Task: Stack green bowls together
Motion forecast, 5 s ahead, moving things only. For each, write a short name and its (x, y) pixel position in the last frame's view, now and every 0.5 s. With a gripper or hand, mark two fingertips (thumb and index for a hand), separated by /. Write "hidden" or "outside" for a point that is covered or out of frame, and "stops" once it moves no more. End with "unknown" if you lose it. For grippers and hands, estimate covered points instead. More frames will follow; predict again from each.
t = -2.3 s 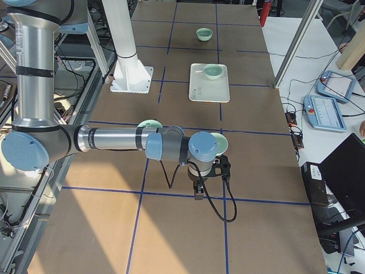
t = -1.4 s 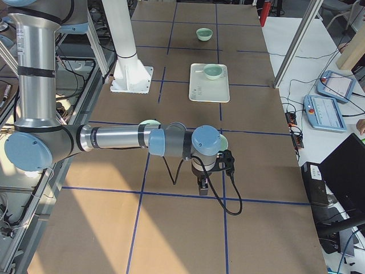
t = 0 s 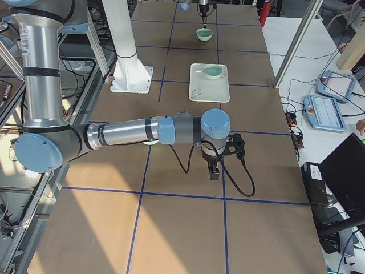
green bowl: (204, 34) (204, 34) (204, 34) (204, 34) (208, 29) (213, 26) (219, 29) (223, 33) (223, 36) (222, 42) (219, 53)
green bowl: hidden hidden hidden hidden hidden hidden hidden (216, 144) (216, 144) (217, 141) (223, 135)
human hand: (361, 135)/(356, 128) (360, 134)/(355, 127) (360, 134)/(355, 128) (360, 135)/(355, 128) (360, 135)/(355, 128) (360, 135)/(355, 128) (360, 135)/(355, 128) (360, 134)/(354, 128) (359, 133)/(351, 128) (358, 132)/(348, 128) (357, 131)/(348, 127)
robot's left gripper: (204, 24)/(204, 28) (202, 27)/(203, 31) (202, 29)/(203, 32) (202, 31)/(202, 32) (204, 26)/(204, 26) (211, 21)/(211, 21) (216, 26)/(216, 26) (216, 32)/(217, 32) (217, 35)/(217, 35) (215, 42)/(215, 42) (211, 55)/(211, 55)
robot's right gripper: (209, 155)/(213, 175) (209, 155)/(212, 175) (209, 154)/(212, 175) (210, 154)/(212, 174) (210, 153)/(212, 173) (215, 151)/(215, 169) (215, 147)/(215, 163) (215, 148)/(216, 163) (213, 150)/(214, 164) (215, 154)/(215, 155) (221, 146)/(221, 146)

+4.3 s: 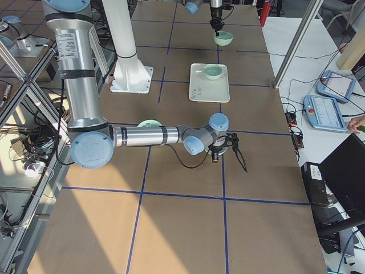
green bowl: (223, 38) (220, 49) (216, 60) (214, 67) stops
green bowl: (216, 144) (221, 137) (226, 130) (230, 124) (232, 106) (228, 85) (222, 75) (216, 65) (215, 65) (214, 67) (214, 67)
robot's left gripper: (215, 38)/(216, 39) (212, 51)/(213, 52) (209, 61)/(209, 61) (207, 61)/(209, 62) (207, 50)/(214, 53) (214, 35)/(219, 40) (219, 25)/(221, 31) (219, 21)/(220, 28) (220, 18)/(221, 24) stops
robot's right gripper: (214, 153)/(214, 159) (218, 149)/(218, 150) (224, 141)/(224, 142) (227, 137)/(227, 138) (232, 120)/(232, 121) (224, 89)/(224, 89) (213, 76)/(213, 77) (214, 72)/(214, 73) (214, 71)/(214, 71) (214, 70)/(214, 71) (216, 66)/(215, 72)

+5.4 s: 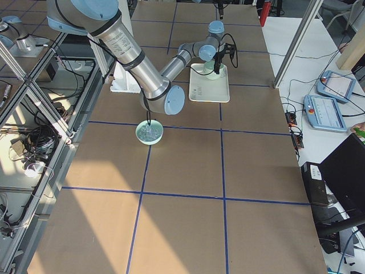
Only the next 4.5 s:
robot's left gripper: (219, 13)/(220, 20) (217, 5)/(216, 11) outside/(211, 2) outside outside outside/(207, 0) stops
robot's right gripper: (220, 63)/(217, 74) (220, 80)/(221, 91) (219, 114)/(224, 128) (210, 154)/(215, 173) (200, 173)/(201, 194) (199, 175)/(201, 196) (200, 176)/(201, 197) (200, 175)/(201, 197) (202, 174)/(203, 195) (203, 173)/(204, 194)

